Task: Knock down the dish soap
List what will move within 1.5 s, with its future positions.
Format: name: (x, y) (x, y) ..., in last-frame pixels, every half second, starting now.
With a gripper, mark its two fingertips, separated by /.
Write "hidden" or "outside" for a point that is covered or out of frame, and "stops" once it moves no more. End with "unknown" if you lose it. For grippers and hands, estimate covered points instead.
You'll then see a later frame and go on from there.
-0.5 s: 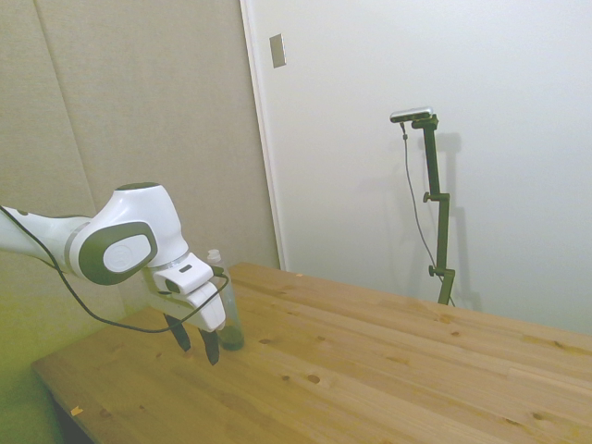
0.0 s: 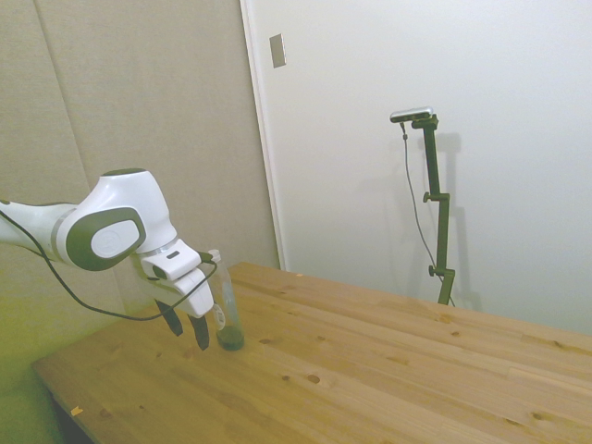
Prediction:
gripper: (204, 344)/(181, 332) (192, 321)/(178, 311) (191, 311)/(185, 306) (202, 295)/(202, 295)

